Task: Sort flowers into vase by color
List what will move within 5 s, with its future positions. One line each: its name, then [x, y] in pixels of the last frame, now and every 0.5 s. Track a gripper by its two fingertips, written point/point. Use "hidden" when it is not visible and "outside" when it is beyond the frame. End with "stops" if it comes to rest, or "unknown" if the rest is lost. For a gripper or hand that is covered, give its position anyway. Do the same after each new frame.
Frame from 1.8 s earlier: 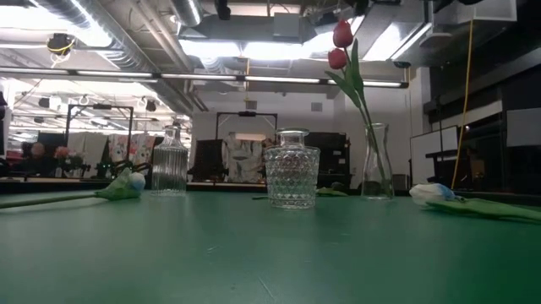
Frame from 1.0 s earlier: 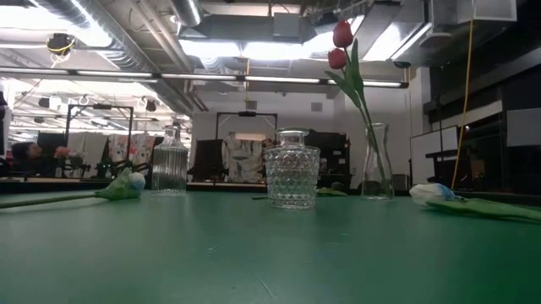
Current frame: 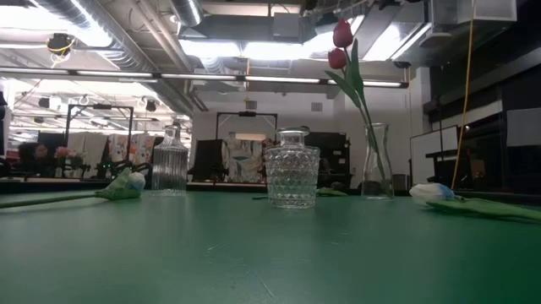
red tulip: hidden [276, 12] [276, 12] [280, 11] [298, 7] [340, 5] [376, 19] [387, 30] [387, 40] [382, 54] [374, 71]
robot's left gripper: outside outside outside outside outside outside outside outside outside [246, 3]/outside [250, 11]/outside
robot's right gripper: outside outside outside outside outside outside outside [378, 32]/[379, 33] [379, 50]/[380, 50] [369, 67]/[370, 68] [364, 77]/[364, 77]

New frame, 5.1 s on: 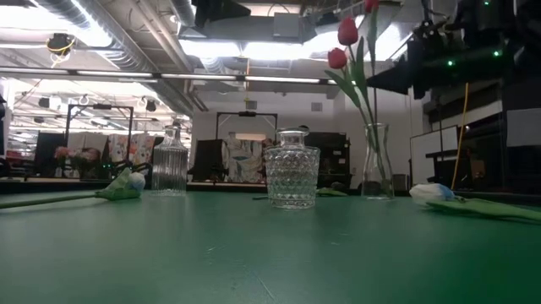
red tulip: [373, 74] [378, 84] [382, 90] [388, 95] stops
black tulip: [309, 193] [309, 193] [309, 193] [309, 193] [309, 193] [309, 193] [309, 193] [309, 193] [299, 181] [258, 122] [216, 64]
robot's left gripper: [250, 11]/outside [257, 31]/[266, 15] [267, 62]/[278, 48] [273, 104]/[287, 94] [286, 143]/[302, 138] [297, 163]/[313, 159] [297, 181]/[312, 181] [280, 191]/[294, 192] [287, 196]/[287, 196] [283, 179]/[283, 179] [266, 97]/[266, 97]
robot's right gripper: [366, 82]/[366, 83] [371, 99]/[372, 100] [369, 88]/[373, 96] [374, 72]/[378, 82] [376, 68]/[379, 79] [376, 70]/[379, 81] [375, 68]/[379, 80] [375, 68]/[379, 80] [375, 68]/[379, 80] [376, 63]/[379, 75] [377, 57]/[379, 70]

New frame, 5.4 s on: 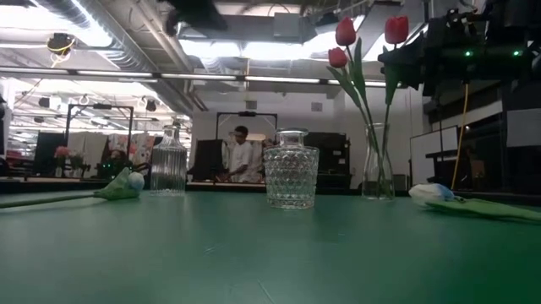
black tulip: [183, 17] [186, 37] [186, 47] [180, 40] [186, 44] [192, 49] [189, 59] [193, 72] [196, 83] [190, 87] [185, 90]
robot's left gripper: [226, 28]/[226, 28] [194, 56]/[194, 56] [175, 61]/[175, 61] [179, 52]/[179, 52] [186, 62]/[186, 62] [190, 69]/[190, 69] [185, 79]/[185, 79] [187, 89]/[187, 89] [190, 107]/[190, 107] [190, 111]/[191, 111] [187, 117]/[196, 114]
robot's right gripper: [377, 58]/[379, 70] [377, 57]/[379, 70] [377, 57]/[379, 71] [377, 58]/[379, 72] [377, 57]/[378, 71] [377, 56]/[378, 71] [375, 67]/[377, 81] stops

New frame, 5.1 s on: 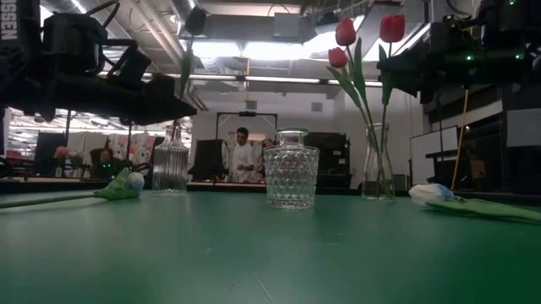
black tulip: [183, 90] [173, 90] [164, 89] stops
robot's left gripper: [186, 114]/[197, 111] [169, 86]/[184, 85] [161, 72]/[176, 71] [154, 65]/[165, 56] [100, 86]/[111, 65] outside/[11, 101] outside outside outside outside outside

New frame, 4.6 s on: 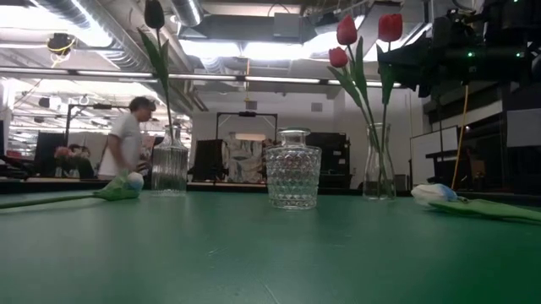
black tulip: hidden [66, 109] [114, 45] [159, 40] [189, 38] [222, 11] [225, 7] [240, 7] [243, 7] [243, 7] [235, 7]
robot's left gripper: outside outside [107, 53]/[107, 53] [159, 40]/[159, 40] [196, 35]/[196, 35] outside outside outside outside outside outside
robot's right gripper: [376, 58]/[377, 71] [377, 56]/[377, 70] [386, 26]/[379, 43] outside outside outside outside outside outside outside outside

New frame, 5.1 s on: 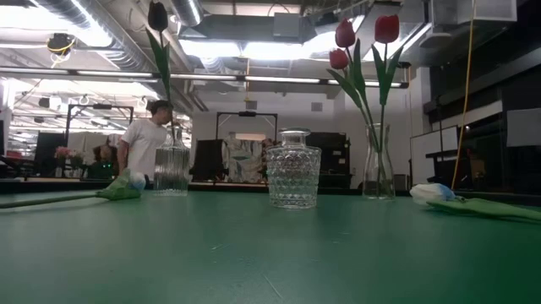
black tulip: [234, 7] [211, 7] [183, 27] [190, 41] [190, 44] [190, 51] [186, 56] [183, 68] [181, 79] [180, 91] [181, 91]
robot's right gripper: outside outside outside [191, 25]/[191, 25] [191, 24]/[191, 24] [191, 30]/[191, 30] [186, 38]/[186, 38] [181, 54]/[181, 54] [177, 72]/[184, 76] [169, 63]/[185, 71] [176, 58]/[190, 64]

